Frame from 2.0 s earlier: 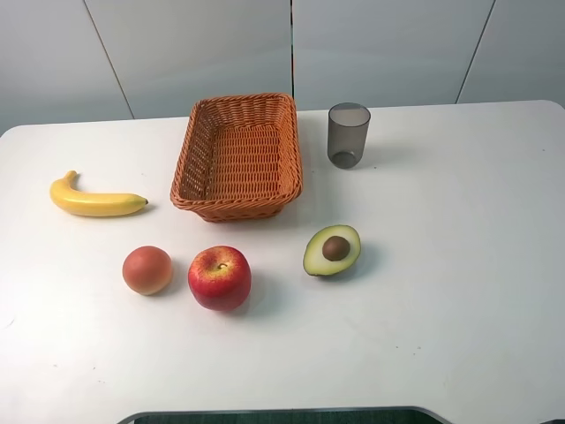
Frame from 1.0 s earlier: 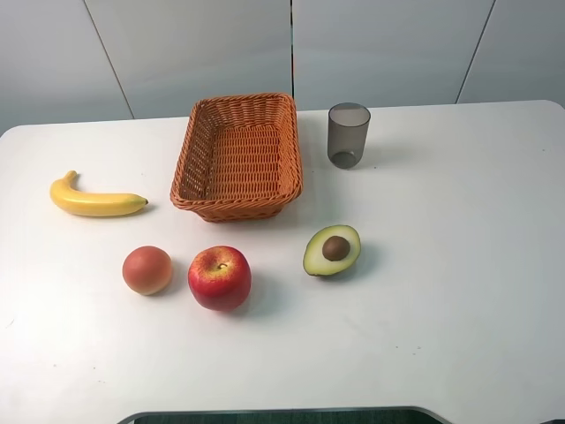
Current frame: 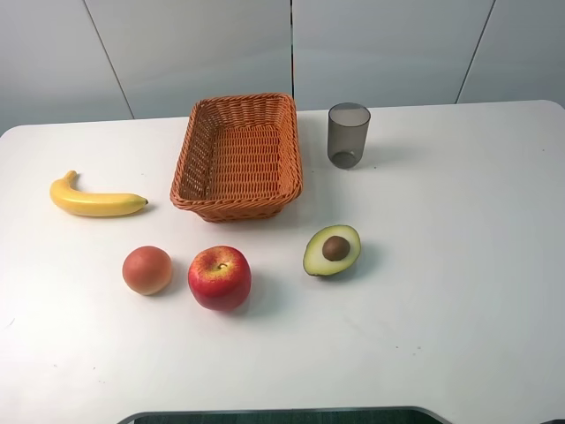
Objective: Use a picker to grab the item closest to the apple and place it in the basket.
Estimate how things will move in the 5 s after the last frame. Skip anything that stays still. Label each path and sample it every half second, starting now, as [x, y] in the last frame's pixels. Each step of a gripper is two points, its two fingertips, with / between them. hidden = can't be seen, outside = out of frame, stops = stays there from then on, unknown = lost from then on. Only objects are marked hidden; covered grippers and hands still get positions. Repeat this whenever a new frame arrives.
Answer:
orange-red peach: [147, 270] [147, 270] [147, 270] [147, 270] [147, 270] [147, 271] [149, 273] [151, 276] [149, 273] [149, 273] [134, 262]
black robot gripper: outside outside [32, 226]/[0, 201] [91, 251]/[59, 223] [143, 273]/[112, 243] [160, 283]/[129, 252] [164, 287]/[134, 258] [164, 289]/[138, 262] [163, 286]/[138, 262] [162, 285]/[138, 261] [149, 273]/[121, 249]

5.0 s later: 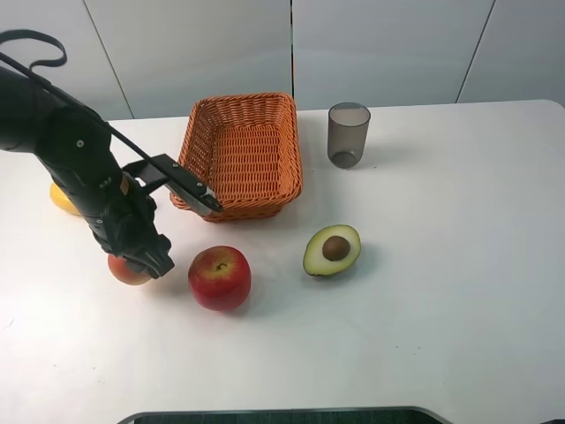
orange-red peach: [132, 261] [128, 204] [175, 131] [218, 112] [235, 127] [240, 140] [247, 160] stops
black robot gripper: [148, 272]/[119, 248] [151, 210]/[108, 189] [202, 132]/[153, 122] [241, 111]/[195, 108] [257, 126]/[214, 123] [261, 140]/[218, 136] [264, 143]/[206, 139] [240, 123]/[178, 116] [159, 118]/[91, 112] outside outside

